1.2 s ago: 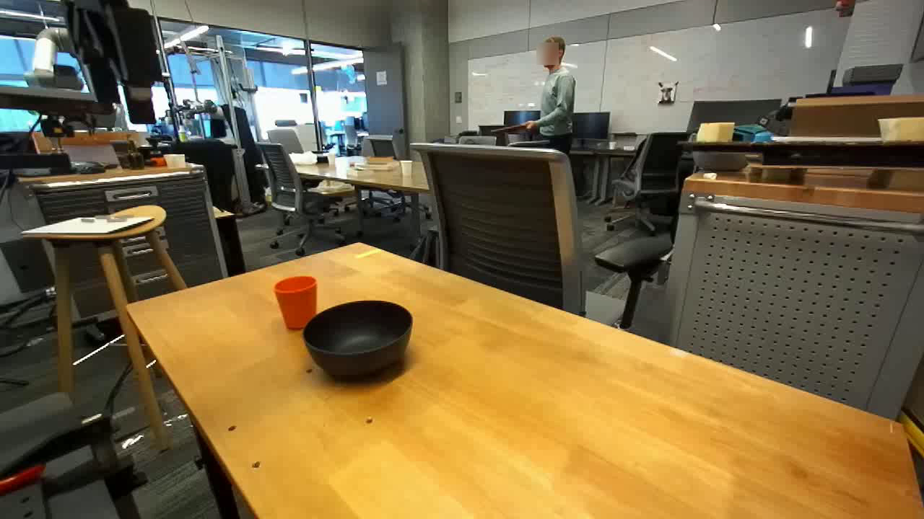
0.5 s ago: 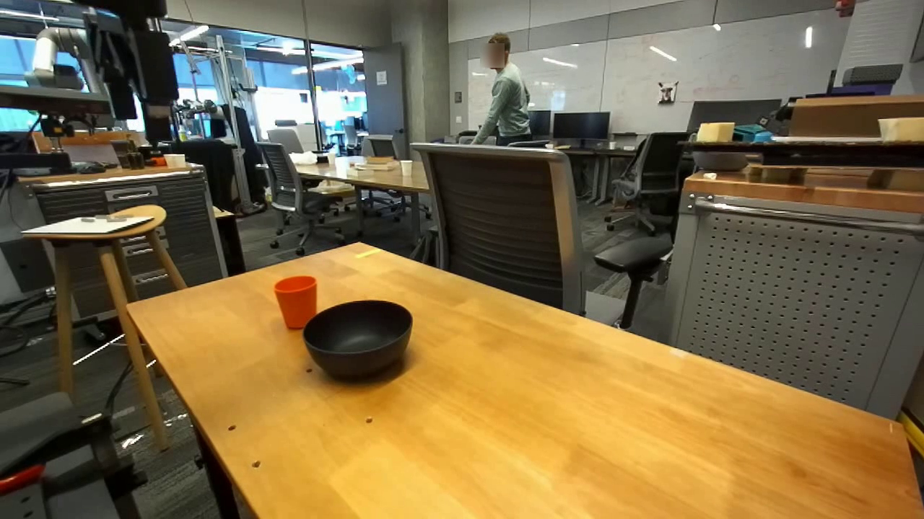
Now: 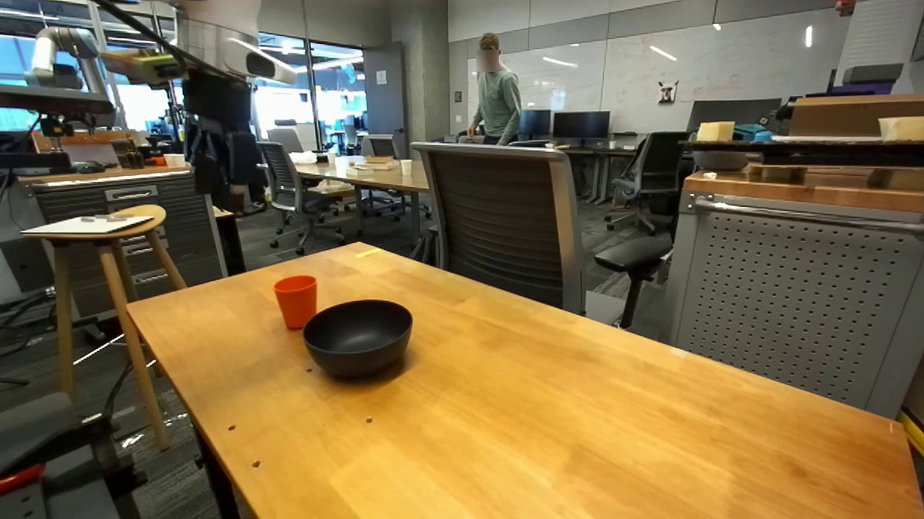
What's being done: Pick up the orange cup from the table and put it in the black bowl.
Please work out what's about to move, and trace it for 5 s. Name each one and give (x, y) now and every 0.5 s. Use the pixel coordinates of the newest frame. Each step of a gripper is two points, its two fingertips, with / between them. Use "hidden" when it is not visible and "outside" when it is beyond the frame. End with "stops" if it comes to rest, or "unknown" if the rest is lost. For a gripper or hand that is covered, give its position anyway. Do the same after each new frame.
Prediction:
orange cup: (296, 303) (296, 303) (296, 303) (296, 303) (294, 303) (290, 305) (316, 278) (336, 262) (342, 280) (343, 309) (345, 333)
black robot gripper: (217, 200)/(232, 212) (251, 234)/(273, 248) (283, 265)/(309, 281) (290, 282)/(313, 294) (292, 295)/(305, 306) (298, 300)/(301, 304) (319, 271)/(322, 275) (335, 255)/(337, 258) (337, 267)/(336, 274) (335, 287)/(331, 298) (333, 304)/(328, 319)

